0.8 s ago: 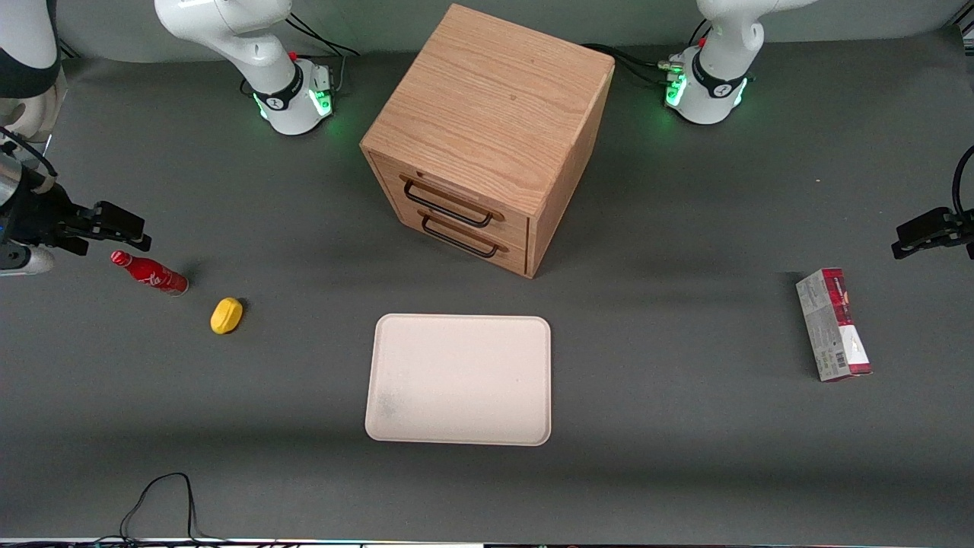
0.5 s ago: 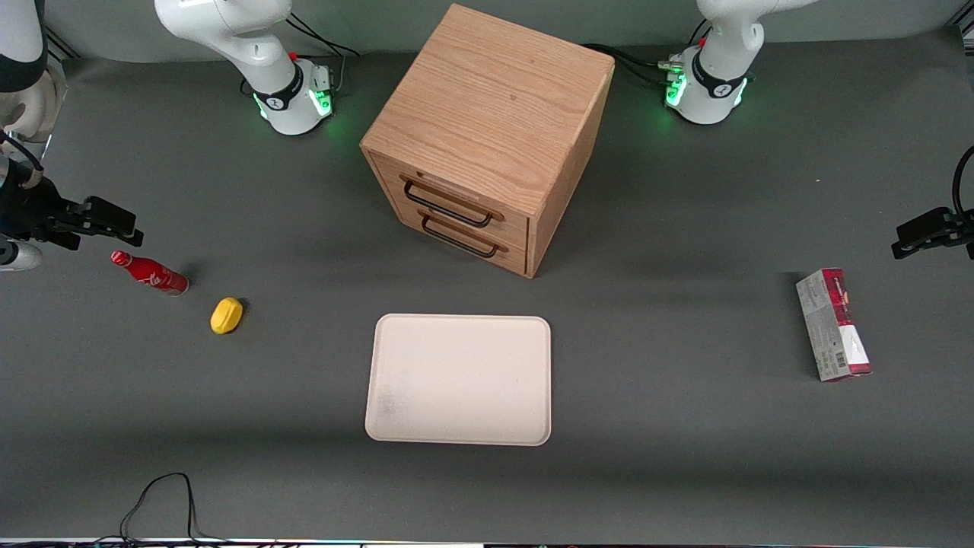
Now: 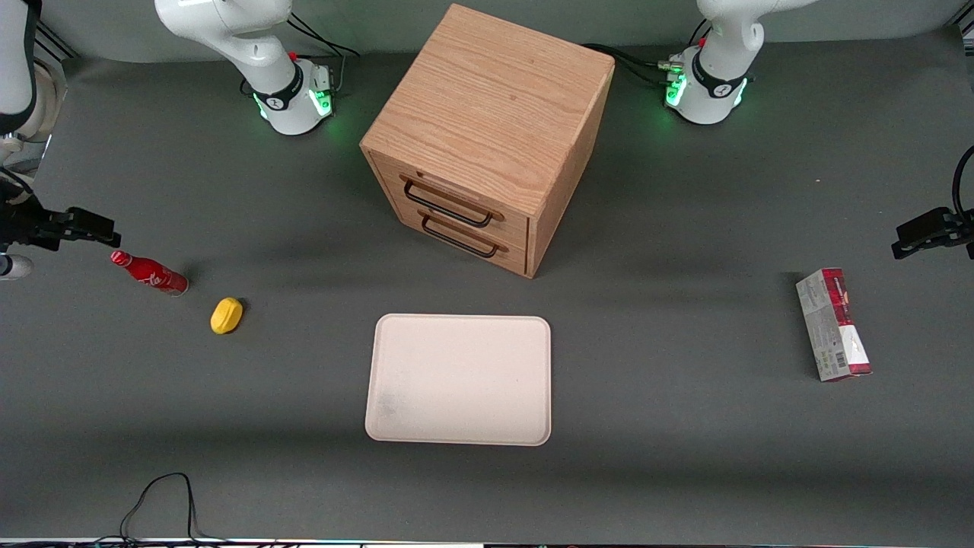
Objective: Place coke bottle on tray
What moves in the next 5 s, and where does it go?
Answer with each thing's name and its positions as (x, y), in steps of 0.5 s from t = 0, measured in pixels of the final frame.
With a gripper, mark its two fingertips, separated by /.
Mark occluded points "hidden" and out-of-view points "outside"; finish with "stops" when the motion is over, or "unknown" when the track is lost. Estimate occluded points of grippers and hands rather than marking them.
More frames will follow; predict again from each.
red coke bottle: (152, 274) (152, 274) (152, 274) (152, 274) (152, 274) (148, 281) (135, 298) (213, 331) (291, 365) (368, 398) (387, 405)
left gripper: (120, 242)/(114, 224) (129, 249)/(125, 230) (137, 253)/(134, 235) (144, 256)/(142, 239) (151, 259)/(149, 242) (137, 264)/(136, 249) (116, 284)/(113, 273) (201, 320)/(201, 309) (287, 355)/(289, 344) (371, 390)/(375, 378) (394, 403)/(399, 389)

